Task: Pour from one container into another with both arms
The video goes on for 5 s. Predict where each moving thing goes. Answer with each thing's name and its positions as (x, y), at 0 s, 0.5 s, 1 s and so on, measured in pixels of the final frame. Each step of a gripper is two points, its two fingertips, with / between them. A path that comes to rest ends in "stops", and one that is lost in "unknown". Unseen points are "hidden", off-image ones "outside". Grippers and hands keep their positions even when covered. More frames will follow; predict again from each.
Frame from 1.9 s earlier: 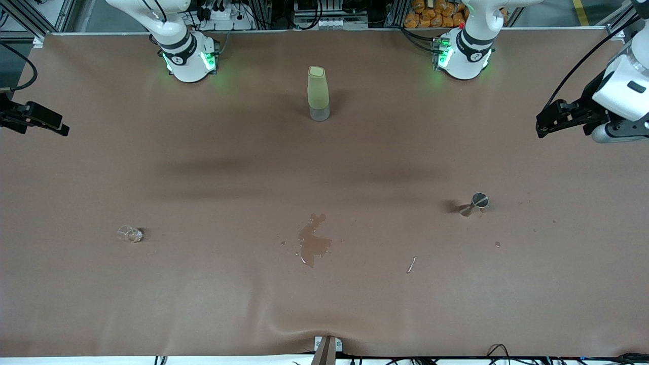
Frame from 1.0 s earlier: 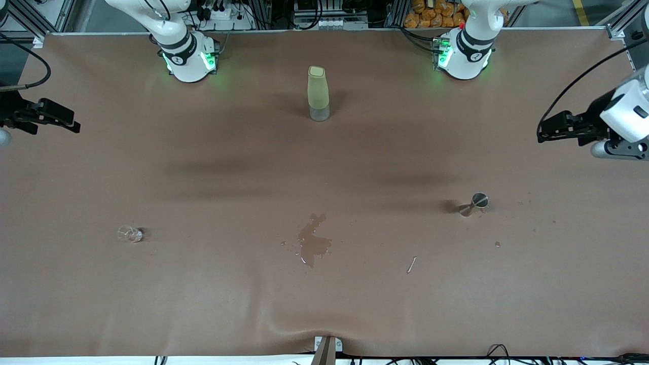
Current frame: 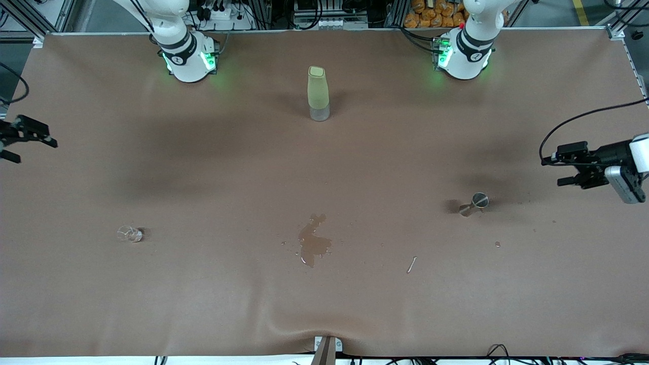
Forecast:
robot's left gripper: (542, 164)/(557, 182) (526, 178)/(534, 202) (517, 188)/(522, 212) (507, 192)/(512, 215) (493, 192)/(497, 215) (480, 197)/(484, 217) (473, 199)/(476, 218) (471, 200)/(474, 218) (468, 202)/(471, 218) (467, 206)/(468, 213) (467, 206)/(468, 212)
robot's right gripper: (23, 159)/(57, 145) (57, 183)/(80, 164) (79, 202)/(96, 180) (95, 215)/(112, 192) (108, 223)/(124, 201) (113, 231)/(130, 208) (113, 239)/(131, 217) (114, 245)/(132, 223) (122, 248)/(139, 226) stops

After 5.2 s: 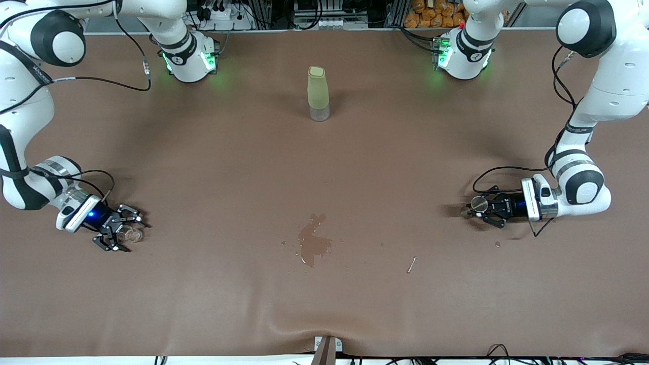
small clear glass: (130, 234) (129, 234) (132, 235) (143, 242) (168, 249) (205, 252) (253, 249) (305, 240) (338, 226) (346, 221) (347, 221)
metal jigger: (474, 208) (477, 213) (478, 216) (476, 219) (472, 227) (462, 233) (449, 238) (437, 241) (430, 242) (409, 245) (382, 249)
robot's left gripper: (467, 207)/(468, 213) (470, 211)/(471, 218) (470, 214)/(471, 220) (470, 216)/(471, 222) (466, 224)/(467, 231) (457, 227)/(458, 234) (441, 230)/(442, 237) (430, 236)/(432, 243) (426, 236)/(427, 243) (411, 234)/(412, 241) (377, 244)/(379, 251)
robot's right gripper: (128, 250)/(145, 227) (133, 248)/(145, 233) (139, 245)/(143, 238) (158, 252)/(160, 249) (181, 259)/(183, 255) (225, 261)/(226, 257) (274, 256)/(275, 252) (332, 246)/(333, 242) (367, 225)/(367, 221) (370, 222)/(371, 218) (371, 222)/(372, 218)

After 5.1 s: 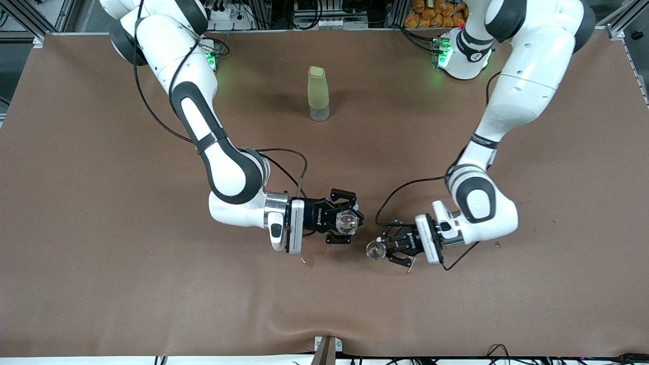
metal jigger: (375, 250) (354, 254) (344, 252) (346, 253) (348, 255) (348, 254) (346, 250) (345, 248) (344, 247) stops
robot's left gripper: (370, 246)/(372, 253) (347, 253)/(349, 260) (335, 250)/(338, 257) (341, 255)/(344, 262) (342, 255)/(344, 262) (341, 254)/(344, 261) (338, 250)/(341, 257) (338, 249)/(341, 256) (337, 248)/(339, 255) (338, 244)/(341, 251) (339, 242)/(342, 249)

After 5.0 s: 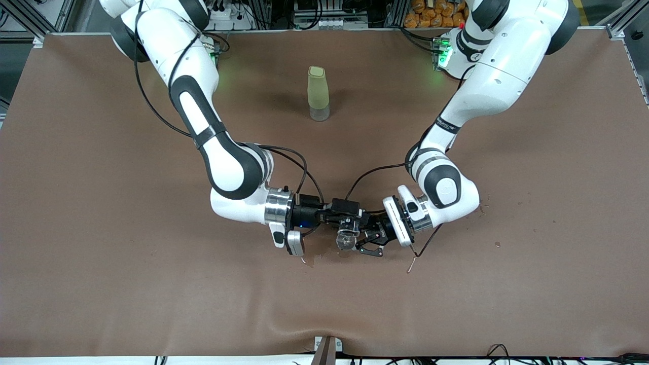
small clear glass: (348, 231) (348, 232) (348, 232) (349, 231) (350, 229) (352, 229) (348, 229) (329, 237) (294, 245) (231, 256) (189, 255)
metal jigger: (345, 242) (346, 242) (347, 241) (348, 241) (348, 241) (349, 239) (347, 237) (389, 240) (433, 235) (479, 219) (492, 211)
robot's left gripper: (339, 242)/(341, 249) (339, 242)/(342, 249) (338, 241)/(341, 248) (339, 241)/(342, 248) (340, 241)/(342, 248) (340, 239)/(342, 246) (340, 237)/(342, 244) (366, 243)/(369, 250) (432, 236)/(433, 243) (476, 218)/(478, 225) (484, 208)/(486, 215)
robot's right gripper: (376, 221)/(377, 219) (376, 221)/(377, 220) (377, 220)/(377, 219) (378, 219)/(378, 218) (379, 217)/(379, 217) (383, 217)/(382, 217) (378, 219)/(379, 219) (361, 226)/(361, 225) (322, 244)/(323, 241) (259, 254)/(260, 251) (208, 256)/(208, 252)

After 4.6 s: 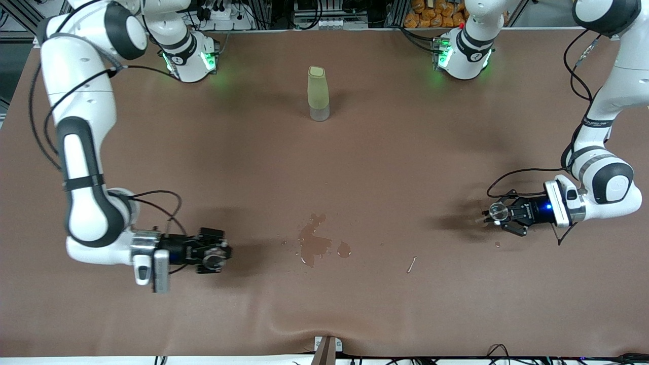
small clear glass: (215, 259) (180, 254) (150, 249) (141, 243) stops
metal jigger: (491, 215) (492, 210) (492, 205) stops
robot's left gripper: (483, 215)/(484, 221) (487, 207)/(488, 213) (485, 204)/(486, 210) (486, 197)/(490, 215) (545, 198)/(552, 225) (576, 202)/(593, 228) (572, 191)/(608, 206) (530, 159)/(573, 161) (537, 124)/(580, 124) (549, 121)/(592, 119) (550, 116)/(594, 114)
robot's right gripper: (239, 255)/(240, 251) (198, 255)/(199, 252) (169, 253)/(170, 250) (156, 253)/(159, 244) (148, 257)/(154, 230) (133, 258)/(139, 231) (128, 258)/(136, 230) (112, 250)/(127, 220) (93, 210)/(117, 181) (58, 175)/(92, 155) (54, 148)/(92, 144)

